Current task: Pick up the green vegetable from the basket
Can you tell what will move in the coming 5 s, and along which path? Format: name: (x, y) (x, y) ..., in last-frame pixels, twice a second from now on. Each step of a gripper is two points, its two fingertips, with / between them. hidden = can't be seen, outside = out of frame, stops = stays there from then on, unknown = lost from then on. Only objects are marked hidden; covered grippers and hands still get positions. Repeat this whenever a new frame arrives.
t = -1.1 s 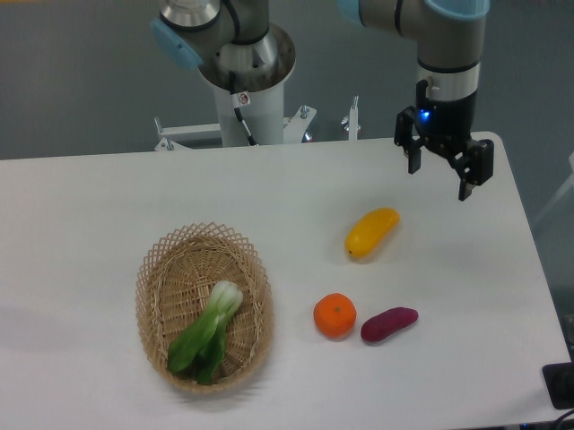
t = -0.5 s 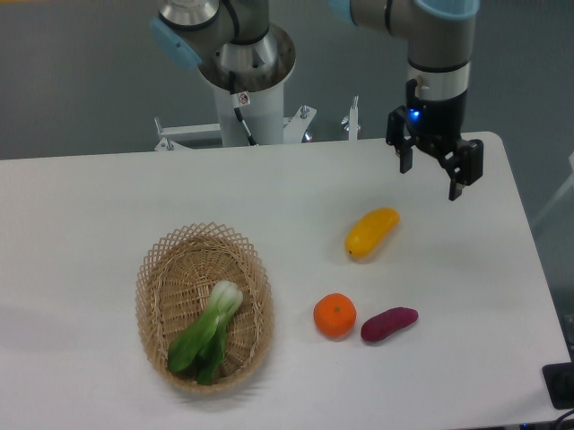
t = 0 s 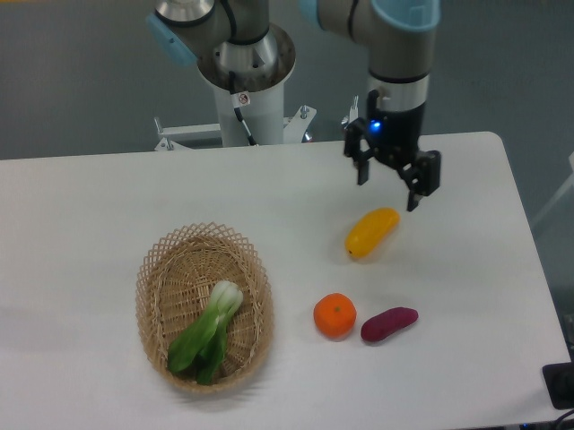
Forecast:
green bok choy: (206, 332) (206, 332) (206, 332) (206, 332) (206, 332) (206, 332) (207, 333) (208, 334) (211, 331) (255, 317) (305, 298)
gripper: (408, 209)/(362, 185) (336, 240)/(290, 216) (281, 267)/(238, 242) (260, 287)/(217, 265) (246, 311)/(202, 293) (239, 325)/(195, 307) (241, 328)/(206, 313) (233, 327)/(209, 317) (231, 325)/(210, 316) (272, 313)/(248, 304) (355, 286)/(332, 276)

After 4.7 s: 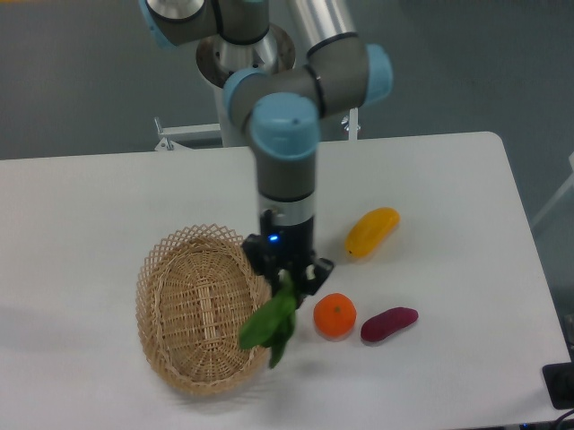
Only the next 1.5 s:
green bok choy: (275, 311) (319, 292) (363, 273) (406, 254)
gripper: (298, 304)/(275, 295) (380, 274)/(357, 264) (428, 252)/(405, 241) (431, 251)/(409, 240)

